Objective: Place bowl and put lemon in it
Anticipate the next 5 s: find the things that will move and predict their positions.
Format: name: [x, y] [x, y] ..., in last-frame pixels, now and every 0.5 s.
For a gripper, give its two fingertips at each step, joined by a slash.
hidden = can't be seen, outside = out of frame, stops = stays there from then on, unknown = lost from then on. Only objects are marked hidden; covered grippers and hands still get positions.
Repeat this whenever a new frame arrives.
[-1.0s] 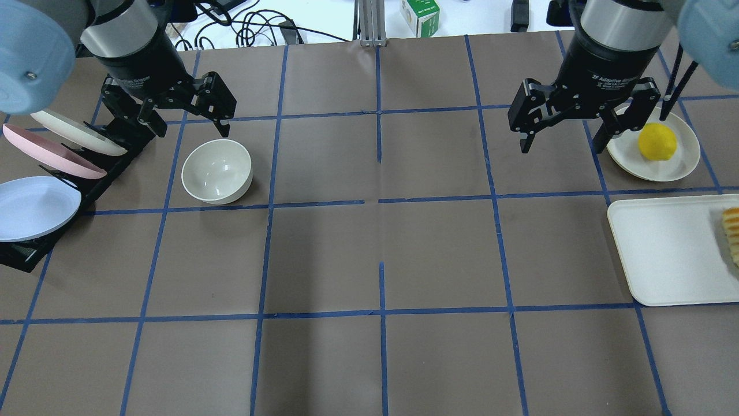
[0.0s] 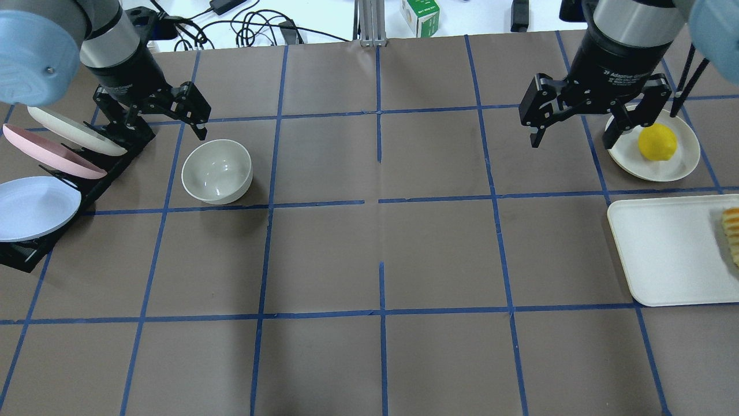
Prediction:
white bowl: [217, 171] [217, 171] [217, 171] [218, 169] [223, 163] [258, 153] [307, 164] [357, 176] [373, 180] stops
yellow lemon: [657, 142] [657, 142] [657, 142] [657, 142] [657, 142] [658, 142] [659, 142] [661, 141] [665, 139] [623, 129] [545, 123]
robot's left gripper: [152, 137]/[203, 136] [144, 147]/[184, 149] [169, 165]/[204, 164] [191, 176]/[205, 175] [197, 170]/[197, 170] [245, 157]/[245, 157] [326, 169]/[326, 169] [337, 184]/[337, 184] [345, 188]/[345, 188] [320, 167]/[339, 163] [234, 134]/[279, 131]
robot's right gripper: [536, 143]/[602, 144] [593, 110]/[654, 117] [615, 110]/[667, 116] [629, 114]/[676, 117] [638, 124]/[682, 124] [632, 134]/[674, 134] [631, 136]/[671, 136] [642, 136]/[670, 136] [650, 134]/[679, 135] [618, 122]/[649, 125] [524, 112]/[556, 116]

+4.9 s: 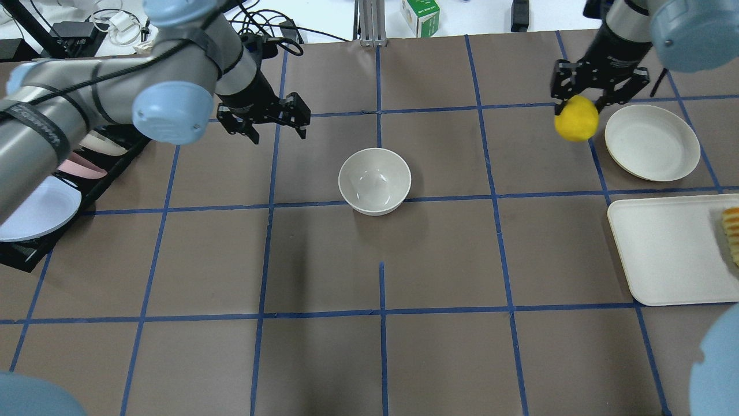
yellow lemon: [576, 119] [463, 135] [391, 156] [377, 165] [378, 173] [379, 180] stops
robot's left gripper: [261, 141]/[302, 136] [189, 125]/[240, 124] [175, 124]/[230, 125] stops
robot's right gripper: [557, 112]/[589, 116] [448, 126]/[480, 130] [377, 152]/[407, 155] [365, 160]/[392, 163] [366, 169]/[392, 172] [366, 175]/[394, 178] [364, 164]/[407, 168] [443, 120]/[495, 128] [517, 124]/[579, 132] [538, 133]/[604, 140] [538, 132]/[605, 140]

